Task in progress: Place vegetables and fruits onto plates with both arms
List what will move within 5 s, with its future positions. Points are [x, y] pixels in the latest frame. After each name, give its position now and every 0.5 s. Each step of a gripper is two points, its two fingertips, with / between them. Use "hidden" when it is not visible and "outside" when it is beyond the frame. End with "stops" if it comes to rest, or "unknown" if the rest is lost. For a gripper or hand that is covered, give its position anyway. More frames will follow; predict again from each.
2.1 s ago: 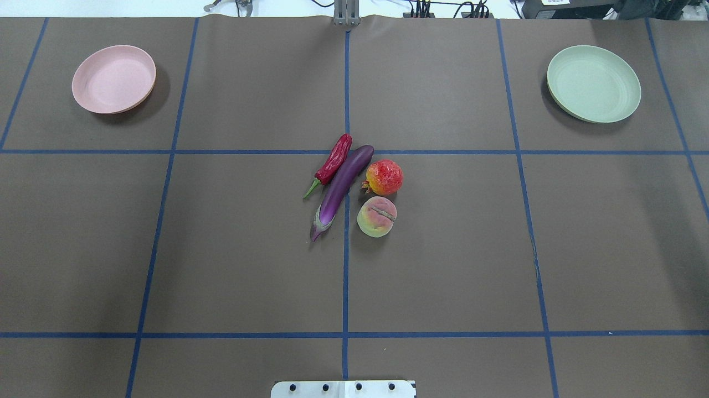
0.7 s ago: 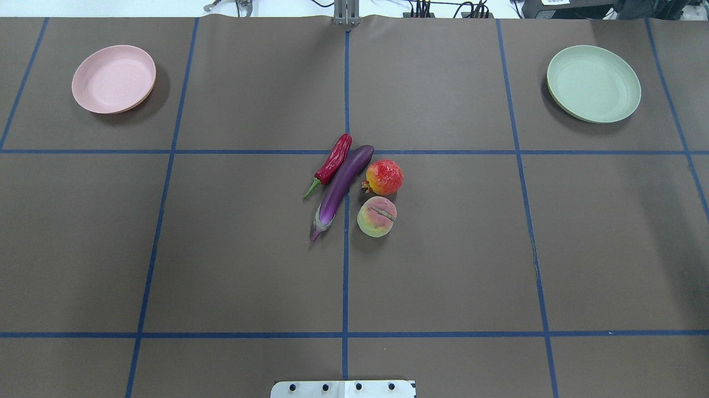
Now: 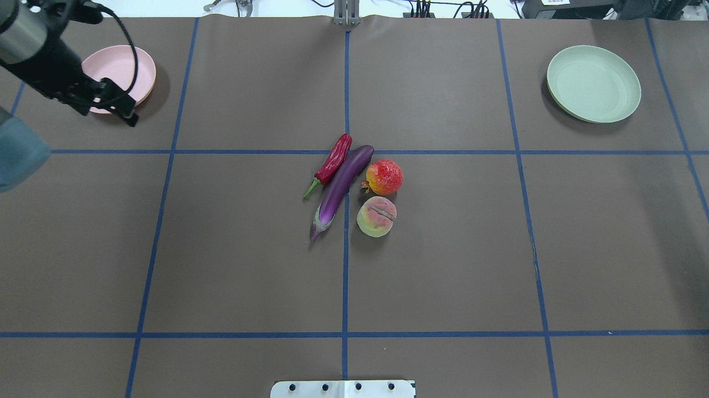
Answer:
red chili pepper: [331, 163] [331, 163] [331, 163] [331, 163] [331, 163] [331, 163] [330, 164] [328, 167] [325, 157] [320, 135] [280, 87]
red pomegranate: [383, 177] [383, 177] [383, 177] [383, 177] [383, 177] [383, 177] [383, 177] [383, 177] [393, 181] [411, 189] [411, 189]
robot's left gripper: [90, 111]/[134, 122] [213, 115]/[258, 118] [280, 112]/[322, 110] [304, 119]/[342, 117] [312, 132]/[347, 131] [318, 142]/[348, 141] [321, 147]/[351, 146] [325, 151]/[349, 151] [330, 150]/[343, 150] [317, 116]/[327, 115] [277, 70]/[288, 69]
robot's right gripper: outside outside outside outside outside outside outside outside outside outside [659, 102]/[696, 106]

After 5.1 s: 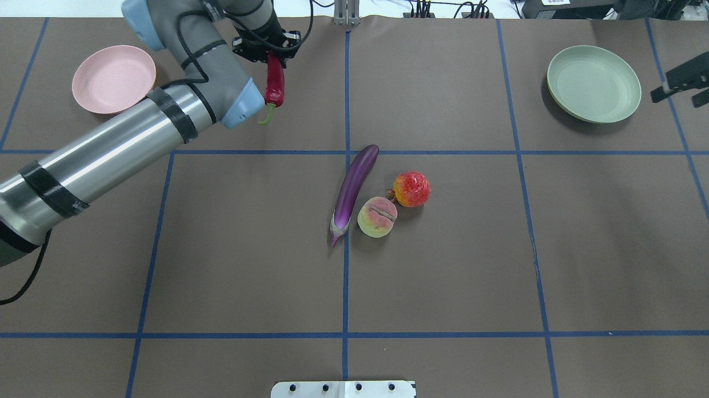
red chili pepper: [275, 81] [180, 36] [121, 34] [93, 29] [84, 30] [80, 31] [80, 32] hidden hidden hidden [96, 77]
red pomegranate: [411, 189] [411, 189] [411, 189] [411, 189] [411, 189] [411, 189] [411, 189] [408, 186] [412, 157] [423, 117] [456, 75]
robot's left gripper: [268, 63]/[279, 62] [174, 18]/[185, 18] [123, 17]/[135, 19] [96, 16]/[108, 17] [85, 16]/[97, 18] [81, 17]/[93, 19] [80, 18]/[91, 20] [84, 25]/[96, 28] [94, 45]/[105, 48] [96, 57]/[109, 61] [79, 30]/[121, 42]
robot's right gripper: [643, 99]/[681, 104] [517, 96]/[559, 104] [435, 118]/[478, 125] [393, 140]/[435, 146] [387, 165]/[428, 168] [390, 177]/[430, 179] [390, 183]/[429, 185] [391, 185]/[424, 186] [394, 152]/[428, 155] [403, 112]/[438, 118] [437, 59]/[473, 67]

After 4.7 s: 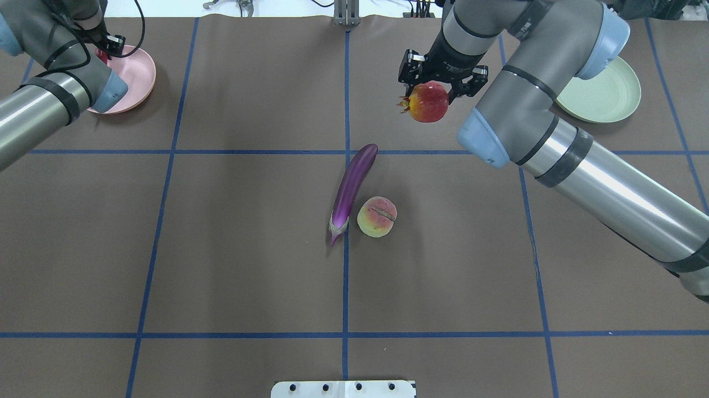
purple eggplant: [352, 191] [352, 191] [352, 191] [352, 191] [352, 191] [352, 191] [351, 191] [351, 187] [352, 180] [353, 174] [324, 118]
red pomegranate: [428, 102] [473, 58] [535, 27] [589, 22] [599, 44] [597, 62] [594, 76] [591, 82] [589, 84] stops
pink and green peach: [377, 217] [377, 217] [377, 217] [377, 217] [377, 217] [377, 217] [377, 217] [381, 217] [388, 217] [395, 218] [378, 214]
robot's left gripper: [86, 50]/[110, 57] [95, 22]/[136, 31] [189, 38]/[231, 39] [290, 100]/[332, 96] [326, 143]/[367, 141] [333, 156]/[372, 156] [336, 161]/[375, 162] [337, 167]/[375, 169] [343, 171]/[371, 172] [346, 149]/[362, 148] [320, 99]/[336, 99]
robot's right gripper: [410, 95]/[446, 102] [462, 40]/[499, 46] [531, 13]/[568, 15] [572, 19]/[606, 19] [581, 43]/[612, 42] [577, 64]/[608, 61] [575, 76]/[606, 73] [573, 84]/[604, 81] [569, 73]/[606, 70] [563, 41]/[602, 43] [526, 39]/[566, 47]

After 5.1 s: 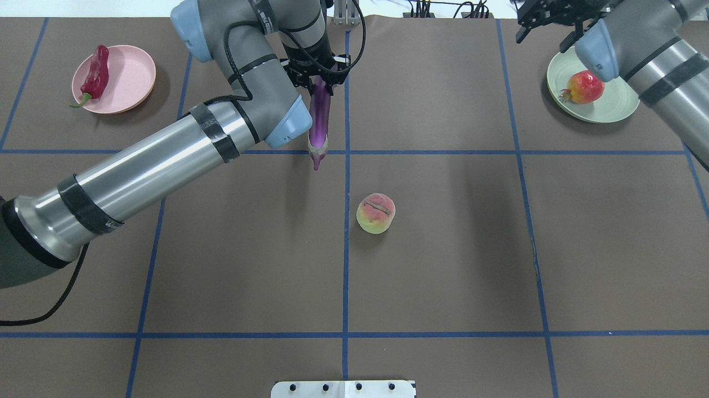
purple eggplant: [320, 112] [257, 59] [181, 29] [144, 18] [116, 16] [111, 18] [111, 19] [111, 20] [108, 42] hidden hidden
pink and green peach: [376, 213] [381, 216] [382, 217] [378, 214] [381, 216] [380, 216] [379, 217] [381, 209] [391, 166] [408, 126] [425, 90]
robot's left gripper: [314, 93]/[331, 92] [257, 43]/[274, 43] [176, 6]/[194, 8] outside outside outside outside/[130, 1] outside/[130, 1] [108, 18]/[125, 23] [106, 45]/[123, 51] [88, 33]/[125, 50]
robot's right gripper: [515, 45]/[556, 54] [438, 98]/[479, 109] [391, 140]/[432, 151] [365, 174]/[405, 185] [357, 192]/[397, 203] [361, 198]/[402, 209] [360, 216]/[400, 224] [363, 215]/[397, 222] [370, 168]/[406, 179] [388, 122]/[424, 137] [403, 87]/[439, 103]

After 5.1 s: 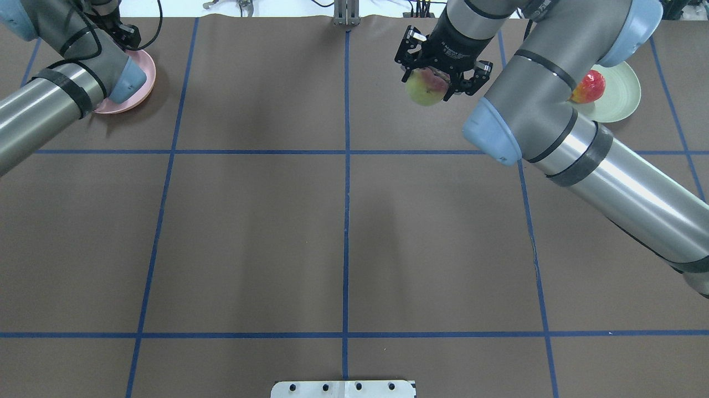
pink and green peach: [428, 85] [510, 38] [618, 22] [677, 20] [661, 39] [639, 57] [619, 66] [616, 70] stops
robot's left gripper: [87, 29]/[126, 48] [104, 17]/[145, 35] [134, 16]/[178, 28] [128, 29]/[175, 39] [57, 85]/[107, 98] outside/[30, 123] outside/[1, 127] outside/[0, 127] outside/[1, 127] outside outside
robot's right gripper: [408, 80]/[445, 97] [484, 35]/[523, 45] [596, 27]/[635, 23] [658, 35]/[694, 25] [649, 55]/[681, 45] [615, 73]/[645, 64] [602, 80]/[633, 70] [608, 57]/[645, 47] [650, 27]/[695, 19] [703, 56]/outside outside

